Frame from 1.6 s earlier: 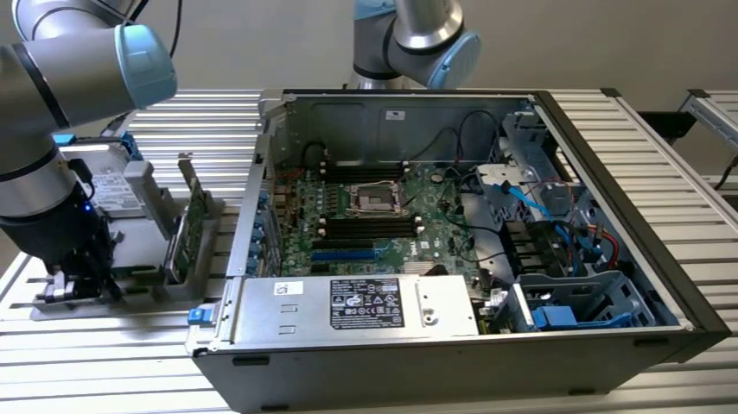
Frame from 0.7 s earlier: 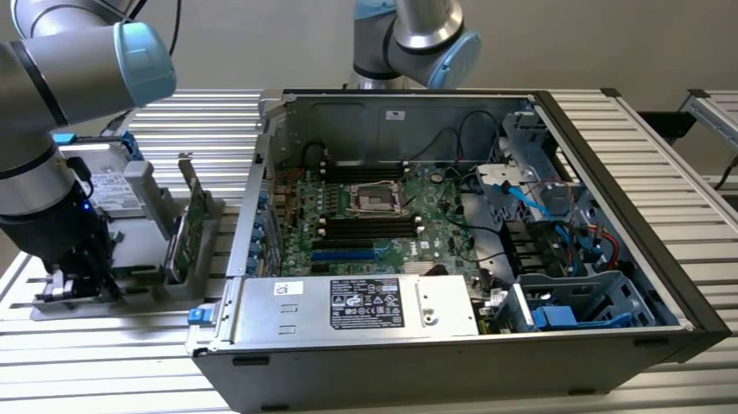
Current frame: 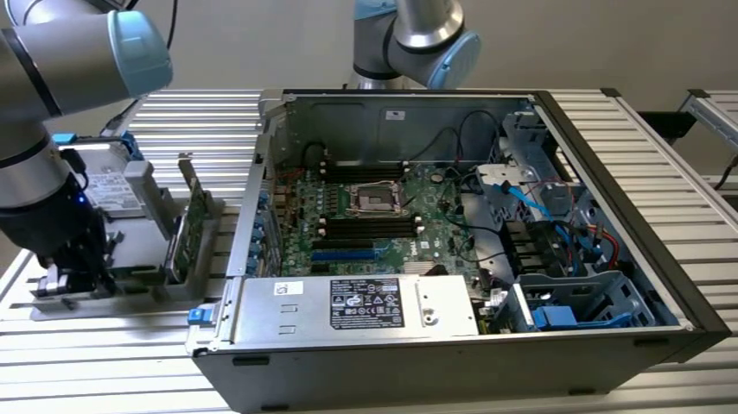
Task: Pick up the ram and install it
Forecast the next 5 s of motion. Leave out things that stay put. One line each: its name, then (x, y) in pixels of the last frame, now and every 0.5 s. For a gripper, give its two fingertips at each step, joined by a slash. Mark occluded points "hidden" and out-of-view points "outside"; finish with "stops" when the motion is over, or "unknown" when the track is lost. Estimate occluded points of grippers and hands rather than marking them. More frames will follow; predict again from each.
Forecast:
green RAM stick: (95, 290) (90, 286) (86, 281) (81, 273) (76, 266) (72, 258) (77, 247) (88, 237) (100, 225) (112, 213) (123, 201)
gripper: (103, 291)/(103, 294) (100, 287)/(99, 290) (94, 280)/(93, 282) (89, 272)/(87, 274) (86, 264)/(85, 266) (90, 256)/(89, 259) (96, 246)/(95, 249) (106, 236)/(106, 239) (118, 224)/(117, 227) (131, 211)/(130, 214) (146, 198)/(146, 201)

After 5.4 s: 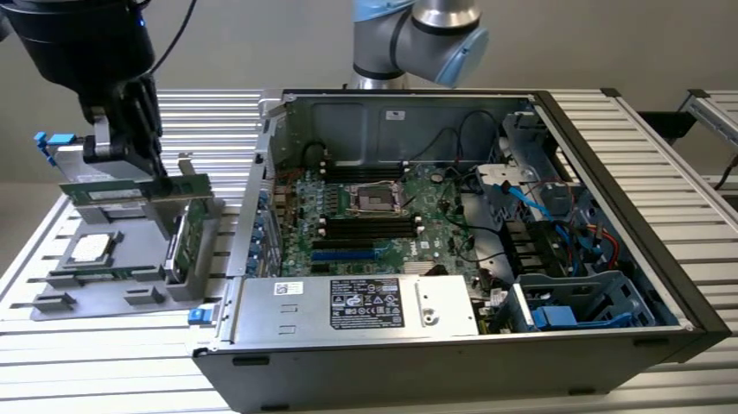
green RAM stick: (136, 190) (156, 181) (178, 178) (208, 175) (232, 174) (256, 173) (281, 172) (305, 172) (327, 169) (348, 167) (360, 161)
gripper: (159, 187)/(159, 190) (179, 177)/(179, 179) (205, 173)/(205, 176) (229, 172)/(229, 175) (253, 172)/(253, 175) (276, 171)/(276, 174) (299, 171)/(300, 173) (322, 170)/(323, 173) (345, 169)/(346, 172) (367, 167)/(368, 169) (378, 160)/(379, 163)

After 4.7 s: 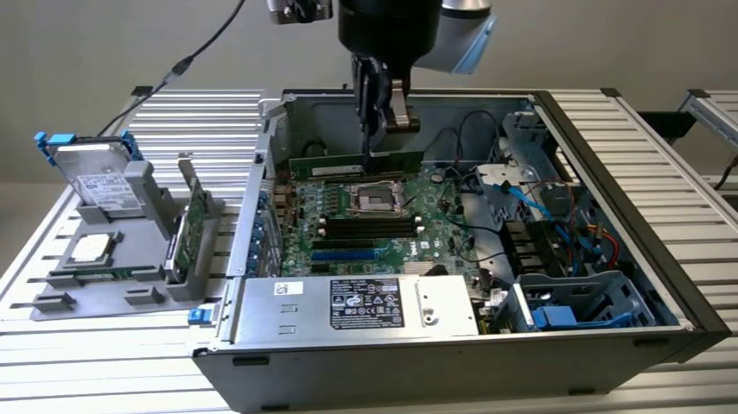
green RAM stick: (356, 166) (363, 158) (367, 152) (367, 145) (368, 143) (369, 145) (371, 147) (372, 152) (374, 156) (376, 161) (376, 168)
gripper: (372, 164)/(373, 167) (380, 158)/(381, 160) (381, 150)/(382, 152) (380, 143)/(381, 145) (380, 139)/(381, 141) (382, 140)/(383, 142) (384, 145)/(385, 147) (387, 150)/(388, 152) (388, 155)/(389, 157) (388, 160)/(389, 162) (388, 164)/(389, 166)

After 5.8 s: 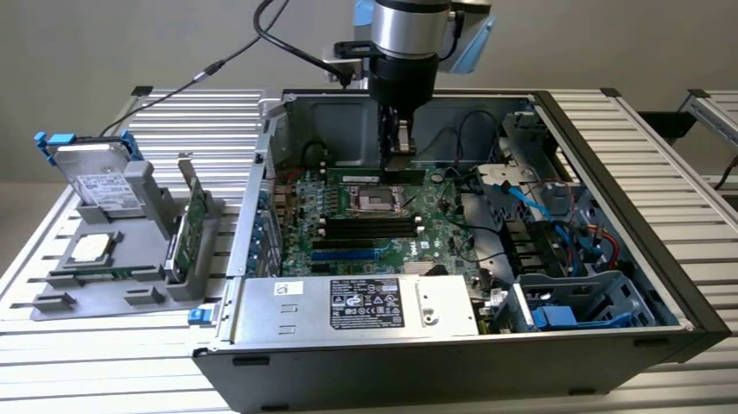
green RAM stick: (376, 178) (376, 179) (376, 180) (376, 181) (375, 185) (375, 189) (374, 193) (373, 198) (371, 203) (370, 207) (369, 211)
gripper: (387, 177)/(387, 179) (387, 180)/(387, 182) (387, 180)/(387, 182) (387, 180)/(387, 182) (387, 182)/(387, 184) (386, 187)/(387, 189) (386, 192)/(386, 194) (385, 197)/(386, 199) (384, 202)/(385, 204) (381, 206)/(381, 208) (380, 209)/(381, 211)

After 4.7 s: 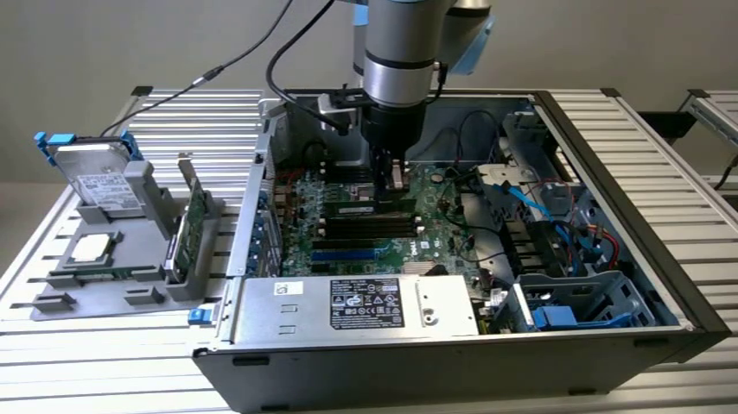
green RAM stick: (369, 209) (369, 212) (369, 214) (369, 217) (369, 219) stops
gripper: (380, 207)/(381, 209) (380, 210)/(381, 212) (380, 212)/(381, 214) (381, 215)/(381, 217) (381, 219)/(381, 221) stops

